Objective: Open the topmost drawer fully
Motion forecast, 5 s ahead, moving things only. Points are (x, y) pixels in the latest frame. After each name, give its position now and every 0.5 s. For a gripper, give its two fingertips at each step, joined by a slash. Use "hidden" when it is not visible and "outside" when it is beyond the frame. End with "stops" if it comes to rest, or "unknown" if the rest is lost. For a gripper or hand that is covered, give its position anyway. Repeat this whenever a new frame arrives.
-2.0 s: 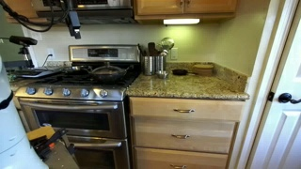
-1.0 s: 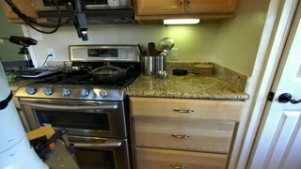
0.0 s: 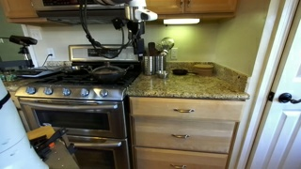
gripper: (141, 61)/(137, 55) (147, 62)/(143, 56) (151, 65)/(147, 59) (168, 79)/(164, 72) (177, 88)/(173, 81) (184, 91)/(179, 84) (185, 93)/(180, 86) (188, 107)/(183, 99) (191, 113)/(186, 104) (189, 115)/(185, 105) (189, 117)/(186, 107)

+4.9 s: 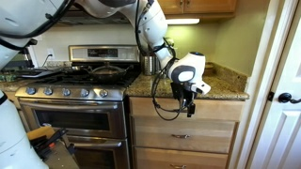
gripper: (189, 117)/(186, 107) (189, 118)/(186, 108) (189, 118)/(186, 108) (187, 116)/(182, 105) (184, 117)/(179, 106) (187, 119)/(183, 107) (189, 122)/(185, 110) (187, 118)/(184, 110) (186, 115)/(185, 112) stops

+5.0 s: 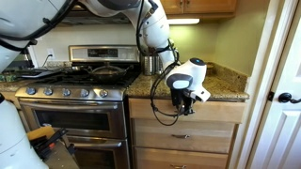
wooden drawer with metal handle: (186, 110) (186, 110) (187, 112) (189, 115) (191, 119) (191, 121) (192, 122) (193, 126) (196, 132) (198, 137) (199, 139)
gripper: (186, 115)/(186, 114) (186, 115)/(186, 114) (187, 117)/(186, 116) (188, 123)/(188, 122) (190, 131)/(190, 130) (191, 135)/(191, 133) (191, 134)/(191, 133) (193, 141)/(192, 139) (196, 155)/(195, 152) (198, 167)/(198, 164) outside

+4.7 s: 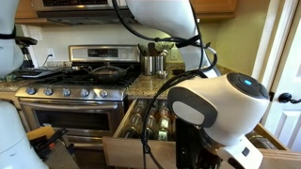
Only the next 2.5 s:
gripper: outside outside outside outside outside outside/(191, 149)

